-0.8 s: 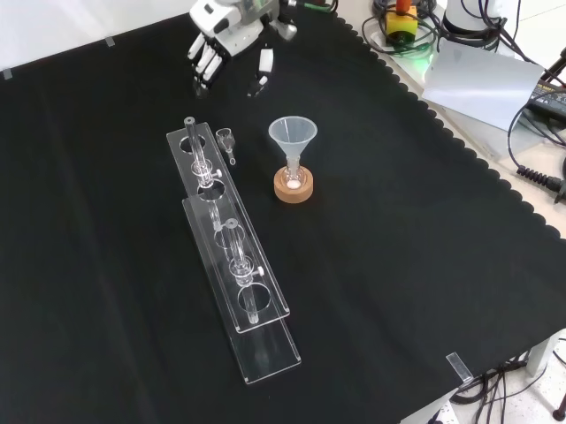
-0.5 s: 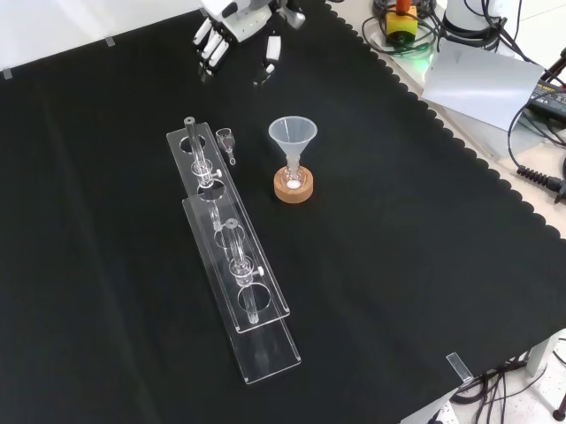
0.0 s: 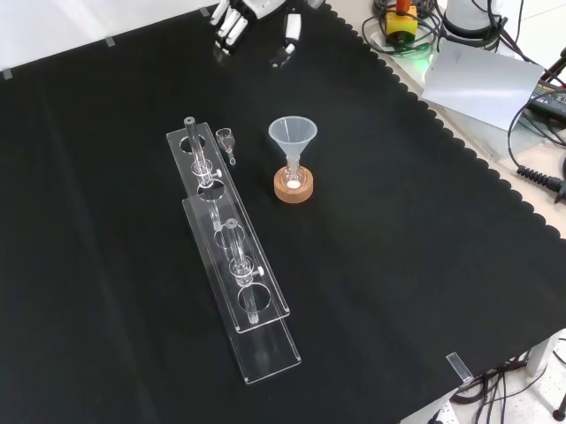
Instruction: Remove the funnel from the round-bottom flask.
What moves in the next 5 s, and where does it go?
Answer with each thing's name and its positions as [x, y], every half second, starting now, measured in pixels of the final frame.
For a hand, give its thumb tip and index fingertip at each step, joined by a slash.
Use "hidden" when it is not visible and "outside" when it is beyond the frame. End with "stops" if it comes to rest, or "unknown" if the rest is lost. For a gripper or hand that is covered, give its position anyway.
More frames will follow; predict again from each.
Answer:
white five-fingered robot hand: [274, 65]/[220, 61] [308, 68]/[249, 69] [324, 86]/[260, 92] [338, 102]/[269, 113] [342, 112]/[271, 125] [338, 120]/[267, 135] [333, 127]/[263, 142] [329, 132]/[261, 148] [326, 138]/[260, 155] [323, 141]/[261, 158] [324, 140]/[266, 156]

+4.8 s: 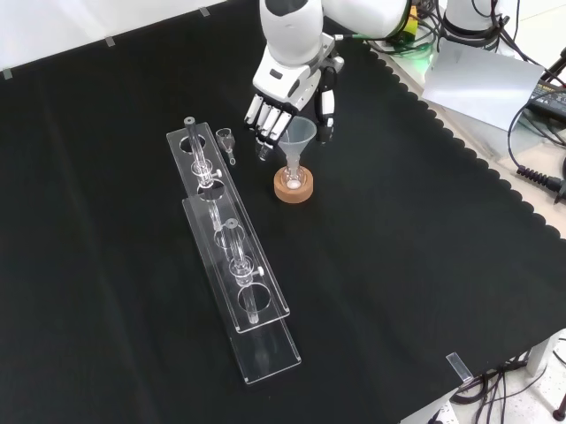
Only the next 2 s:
translucent plastic funnel: [293, 140] [296, 135] [298, 125] [296, 105] [295, 94]
white five-fingered robot hand: [323, 141]/[263, 158] [326, 139]/[270, 154] [327, 131]/[273, 143] [326, 114]/[270, 123] [325, 103]/[269, 110]

